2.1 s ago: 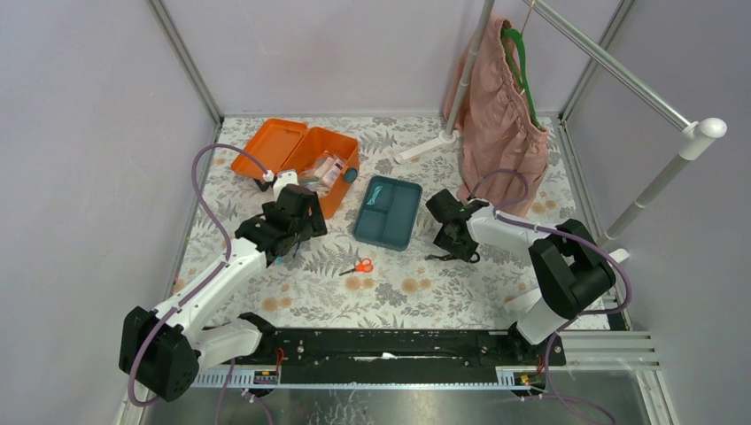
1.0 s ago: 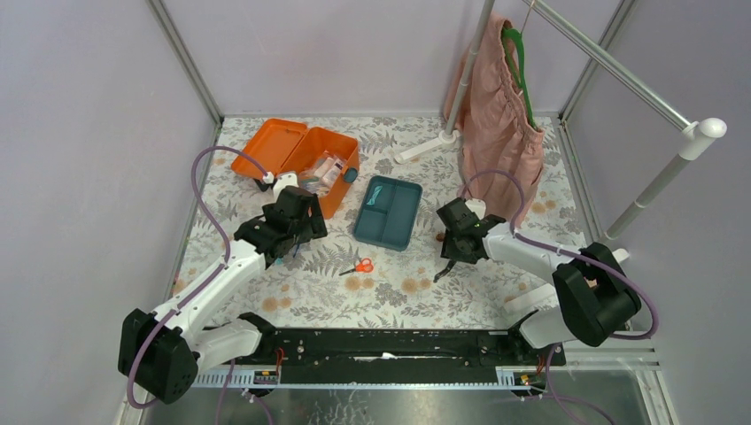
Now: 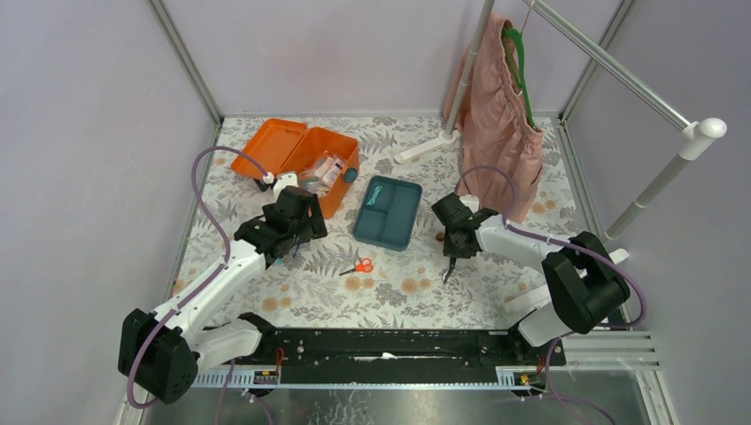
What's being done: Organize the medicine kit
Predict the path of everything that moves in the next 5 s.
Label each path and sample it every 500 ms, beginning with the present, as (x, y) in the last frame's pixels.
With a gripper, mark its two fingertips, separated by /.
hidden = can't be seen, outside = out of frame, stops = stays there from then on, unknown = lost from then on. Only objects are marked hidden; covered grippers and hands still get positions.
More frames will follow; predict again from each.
black-handled shears: (453, 259) (425, 226) (403, 214) stops
robot's right gripper: (451, 254)/(457, 255) (426, 218)/(432, 218) (395, 205)/(400, 206) (399, 208)/(405, 209) (398, 210)/(409, 212) (422, 214)/(436, 215) (434, 236)/(451, 237) (433, 237)/(449, 238) (434, 234)/(447, 234) (436, 234)/(445, 234) (428, 229)/(437, 229)

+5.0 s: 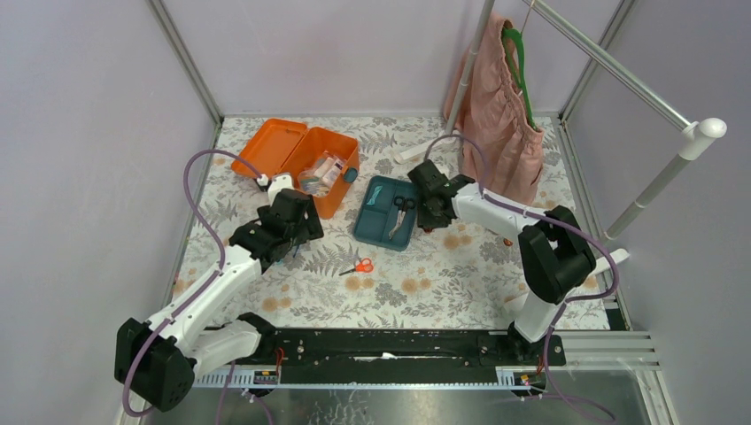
small round red-brown tin: (428, 228) (377, 217) (377, 224) stops
robot's left gripper: (287, 233)/(316, 226) (283, 231)/(313, 221) (282, 236)/(312, 226) (281, 238)/(312, 227) (284, 234)/(314, 225) (280, 235)/(308, 225) (283, 238)/(305, 230) (295, 233)/(305, 229) (292, 233)/(305, 228) (298, 227)/(299, 227) (294, 217)/(294, 217)
robot's right gripper: (424, 226)/(433, 226) (371, 214)/(380, 212) (371, 222)/(380, 220) (369, 221)/(383, 218) (387, 212)/(403, 209) (407, 229)/(424, 225) (407, 229)/(424, 225) (407, 227)/(425, 224) (407, 227)/(425, 224) (411, 226)/(429, 223) (422, 221)/(441, 220)

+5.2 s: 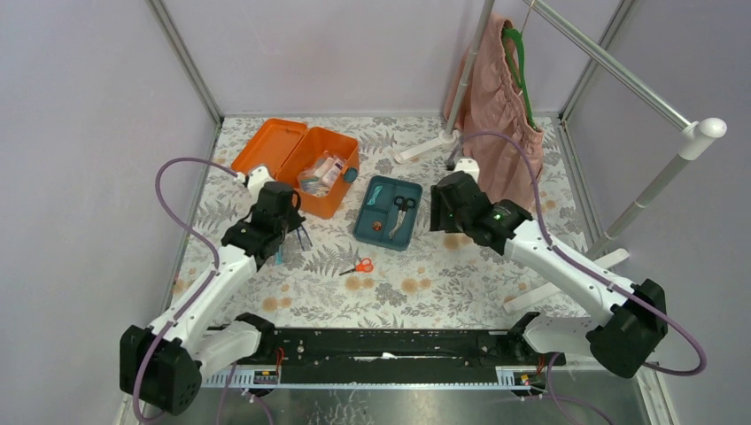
blue tweezers: (303, 236) (349, 232) (390, 217) (400, 218) stops
small turquoise packet: (278, 255) hidden hidden hidden hidden (278, 255) (278, 255) (278, 255) (278, 255) (290, 251) (323, 238)
robot's left gripper: (295, 213)/(295, 213) (350, 204)/(350, 204) (397, 199)/(397, 199) (409, 203)/(409, 203) (405, 202)/(409, 203) (391, 185)/(401, 186) (303, 219)/(319, 212) (271, 246)/(293, 227) (268, 252)/(284, 237) (277, 248)/(281, 244) (290, 241)/(292, 240)
robot's right gripper: (432, 218)/(455, 218) (469, 219)/(493, 225) (471, 229)/(495, 236) (472, 233)/(496, 240) (470, 234)/(495, 241) (468, 238)/(493, 245) (463, 238)/(487, 245) (459, 237)/(482, 244) stops

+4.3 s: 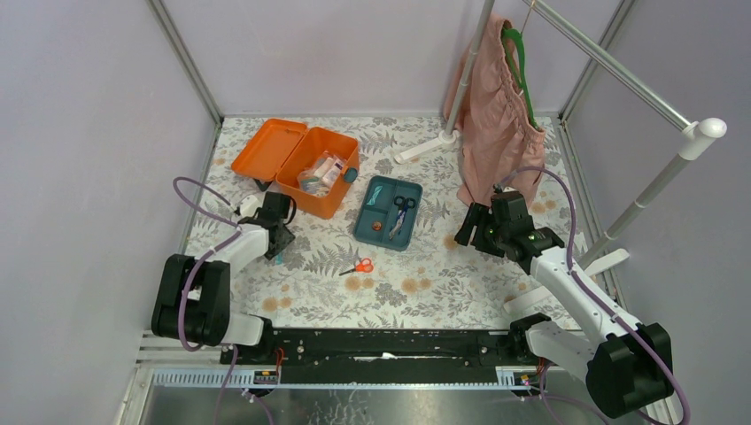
small round red-brown tin: hidden hidden hidden hidden hidden hidden (508, 242) (508, 242) (508, 242) (490, 245) (453, 250)
small turquoise packet: (278, 255) (312, 242) (346, 230) (378, 201) (386, 196) stops
robot's left gripper: (273, 251)/(283, 241) (283, 245)/(285, 244) (340, 225)/(342, 225) (385, 182)/(387, 183) (382, 185)/(386, 186) (375, 178)/(385, 181) (347, 201)/(359, 203) (340, 210)/(353, 211) (341, 210)/(353, 211) (341, 211)/(354, 211) (333, 208)/(346, 208)
robot's right gripper: (455, 237)/(478, 245) (455, 237)/(478, 245) (455, 237)/(478, 245) (458, 239)/(481, 247) (461, 242)/(484, 250) (477, 242)/(502, 253) (495, 233)/(519, 247) (501, 234)/(523, 248) (502, 239)/(518, 248) (506, 240)/(514, 245) (447, 253)/(455, 256)

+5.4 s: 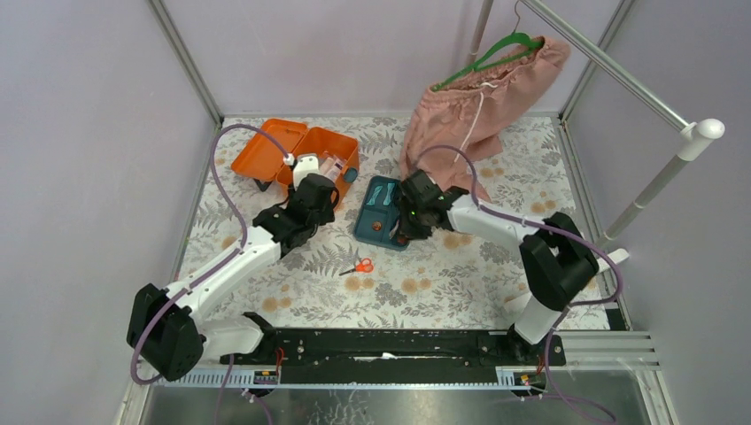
small round red-brown tin: (402, 238) (375, 223) (374, 225) (374, 225) (374, 225) (374, 225) (374, 225) (374, 225) (374, 225) hidden hidden
pink shorts on green hanger: (473, 113) (486, 120) (487, 120) (489, 120) (491, 120) (505, 121) (511, 130) (514, 135) stops
robot's left gripper: (311, 209)/(327, 207) (304, 216)/(319, 213) (302, 223)/(319, 220) (299, 222)/(317, 218) (298, 222)/(316, 218) (297, 223)/(315, 219) (308, 226)/(326, 223) (341, 247)/(363, 250) (340, 261)/(367, 269) (345, 265)/(373, 273) (361, 283)/(386, 291)
robot's right gripper: (397, 237)/(406, 238) (371, 221)/(380, 220) (369, 225)/(382, 224) (359, 222)/(374, 219) (358, 149)/(375, 145) (442, 158)/(464, 154) (497, 171)/(525, 175) (445, 205)/(469, 203) (435, 209)/(458, 206) (429, 209)/(451, 207) (431, 213)/(454, 213)

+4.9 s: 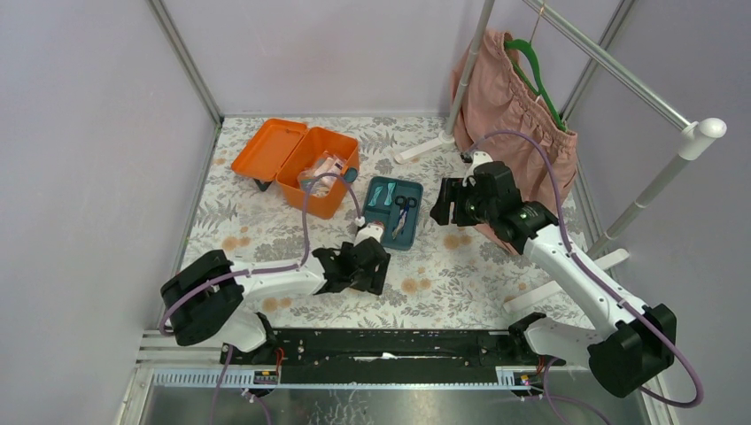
robot's left gripper: (357, 279)/(383, 287) (353, 284)/(376, 289) (361, 279)/(374, 281) (364, 278)/(366, 279) (365, 278)/(366, 278) (401, 251)/(402, 252) (398, 224)/(400, 224) (400, 216)/(408, 218) (370, 188)/(381, 189) (341, 196)/(353, 196) (331, 202)/(344, 202)
robot's right gripper: (430, 213)/(453, 212) (432, 214)/(455, 213) (432, 214)/(455, 214) (433, 215)/(456, 215) (435, 215)/(459, 216) (436, 214)/(459, 215) (447, 214)/(472, 216) (449, 220)/(474, 222) (443, 224)/(469, 226) (424, 222)/(448, 224) (410, 210)/(433, 212)

